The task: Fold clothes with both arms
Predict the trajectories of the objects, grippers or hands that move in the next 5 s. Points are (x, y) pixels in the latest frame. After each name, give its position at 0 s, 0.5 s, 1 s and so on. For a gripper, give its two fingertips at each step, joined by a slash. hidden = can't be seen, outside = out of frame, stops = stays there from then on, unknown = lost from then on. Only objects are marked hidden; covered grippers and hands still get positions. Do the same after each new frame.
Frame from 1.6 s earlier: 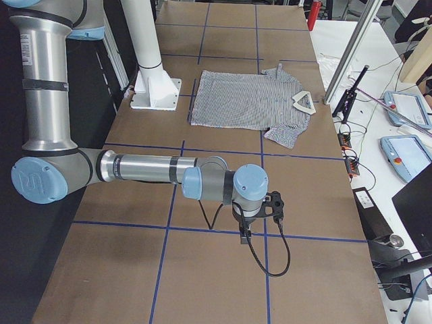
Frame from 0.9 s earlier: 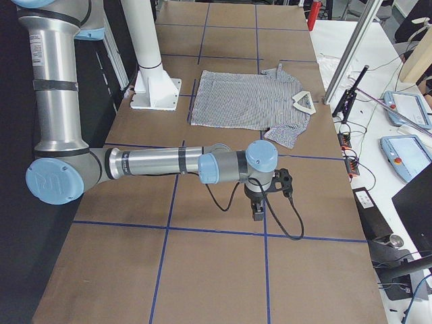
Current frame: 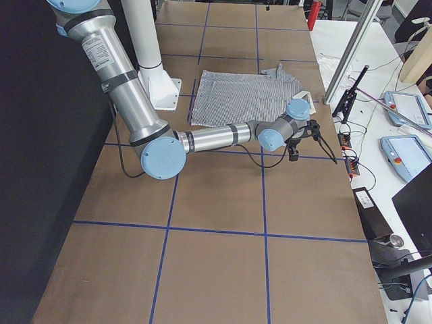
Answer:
robot's left gripper: (272, 4)/(267, 9) (274, 16)/(271, 21) (275, 16)/(273, 21) stops
robot's right gripper: (285, 144)/(289, 161) (290, 134)/(295, 148) (288, 138)/(293, 151) (287, 141)/(291, 152) (288, 144)/(290, 148) (290, 132)/(290, 133) (284, 112)/(284, 112) (288, 108)/(288, 109) (287, 103)/(290, 109) (286, 105)/(290, 117) (282, 115)/(284, 128)

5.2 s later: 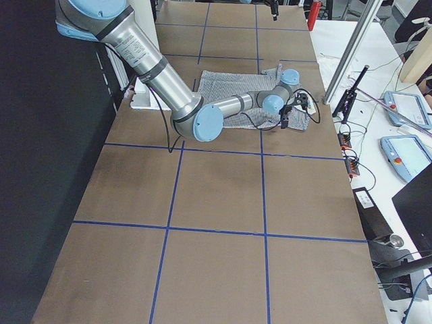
robot's right gripper: (279, 115)/(281, 128) (275, 113)/(276, 126) (273, 105)/(276, 118) (266, 95)/(267, 107) (266, 91)/(268, 103) (279, 99)/(284, 110) (280, 110)/(284, 117) (277, 114)/(281, 119) (275, 115)/(278, 119) (271, 114)/(273, 117) (261, 109)/(264, 114)

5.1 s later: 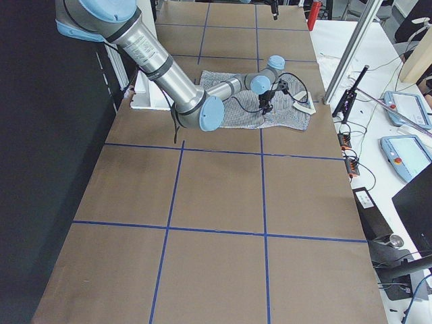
robot's left gripper: (277, 17)/(275, 21) (276, 25)/(276, 30) (278, 48)/(279, 54) (279, 61)/(280, 68) (278, 65)/(279, 71) (280, 69)/(280, 71) (279, 71)/(279, 71) (279, 85)/(280, 86) (282, 83)/(286, 86) (281, 81)/(286, 86) (279, 84)/(284, 89)
robot's right gripper: (260, 108)/(263, 114) (259, 95)/(264, 107) (266, 87)/(268, 99) (266, 85)/(268, 98) (266, 85)/(268, 98) (266, 87)/(268, 100) (265, 90)/(267, 103) (265, 92)/(267, 104) stops

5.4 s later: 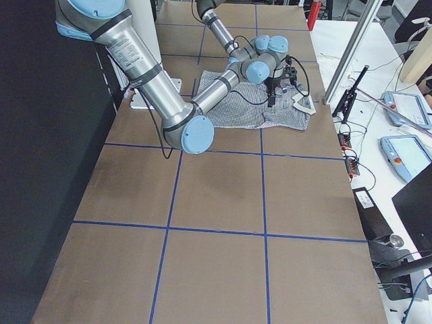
robot's left gripper: (280, 87)/(285, 93) (281, 94)/(285, 98) (283, 92)/(287, 96) (273, 74)/(276, 79) (252, 48)/(251, 53) (244, 38)/(242, 43) (245, 41)/(243, 47) (245, 42)/(243, 48) (245, 43)/(243, 49) (246, 44)/(244, 50) (232, 53)/(234, 59)
robot's right gripper: (268, 93)/(270, 107) (271, 93)/(273, 107) (273, 92)/(274, 107) (257, 93)/(256, 108) (222, 101)/(219, 114) (204, 112)/(200, 124) (197, 116)/(192, 128) (196, 116)/(192, 127) (196, 120)/(193, 126) (195, 123)/(195, 123) (197, 118)/(197, 118)

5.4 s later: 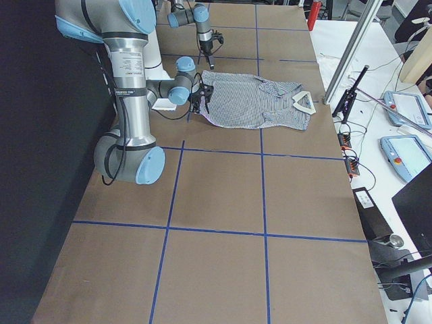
striped polo shirt: (252, 102) (252, 102) (252, 102) (252, 102) (252, 102) (252, 102) (252, 101) (249, 100) (245, 98) (242, 97) (248, 97)
robot's left gripper: (211, 62)/(215, 69) (201, 68)/(204, 75) (202, 69)/(205, 76) (202, 71)/(205, 76) (203, 71)/(205, 75) (205, 73)/(205, 73) (204, 68)/(205, 68) (190, 58)/(190, 59) (182, 51)/(183, 51) (215, 47)/(215, 47) (243, 57)/(243, 57)
robot's right gripper: (198, 113)/(198, 113) (200, 112)/(200, 112) (201, 112)/(201, 112) (201, 112)/(201, 112) (202, 112)/(201, 112) (201, 113)/(201, 113) (200, 112)/(200, 112) (189, 107)/(189, 107) (189, 104)/(189, 104) (224, 105)/(224, 105) (259, 110)/(259, 111)

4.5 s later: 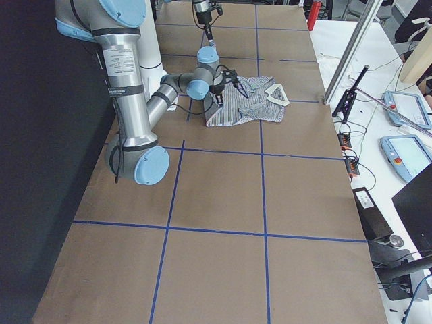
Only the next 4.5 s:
striped polo shirt: (242, 97) (247, 97) (253, 97) (257, 97) stops
robot's left gripper: (212, 47)/(212, 47) (241, 56)/(241, 57) (261, 62)/(261, 62) (270, 65)/(270, 65) (271, 66)/(271, 66) (271, 65)/(272, 67) (268, 62)/(272, 68) stops
robot's right gripper: (221, 105)/(221, 105) (257, 111)/(257, 111) (280, 110)/(280, 111) (286, 114)/(286, 114) (286, 114)/(286, 114) (285, 113)/(286, 115) (274, 108)/(278, 119) (248, 108)/(250, 122) (238, 113)/(240, 126) (238, 121)/(239, 125)

